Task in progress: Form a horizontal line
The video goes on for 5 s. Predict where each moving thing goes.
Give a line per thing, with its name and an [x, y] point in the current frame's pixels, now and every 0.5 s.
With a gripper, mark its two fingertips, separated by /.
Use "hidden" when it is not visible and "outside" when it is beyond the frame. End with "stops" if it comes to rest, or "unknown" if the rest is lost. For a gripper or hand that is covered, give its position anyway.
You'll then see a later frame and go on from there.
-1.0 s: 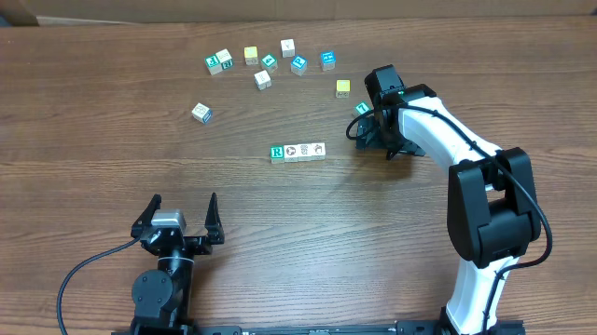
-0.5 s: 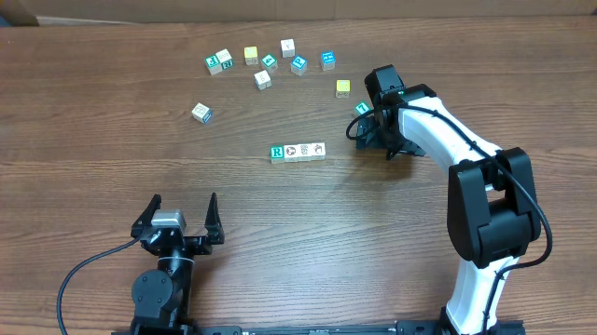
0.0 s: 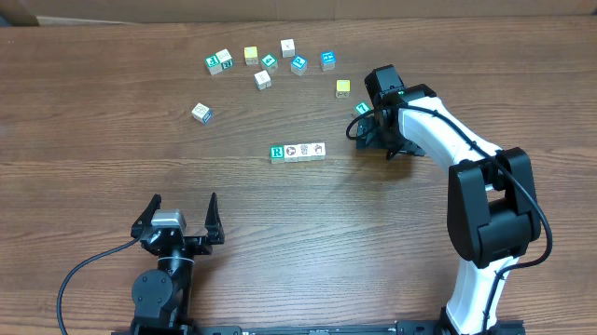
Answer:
robot's right gripper: [368, 143]/[410, 147] [373, 131]/[415, 137] [378, 110]/[424, 118] [390, 134]/[437, 141] [399, 158]/[445, 164] [415, 152]/[460, 154] [427, 167]/[473, 167] [427, 181]/[472, 181] [427, 186]/[473, 185] stops

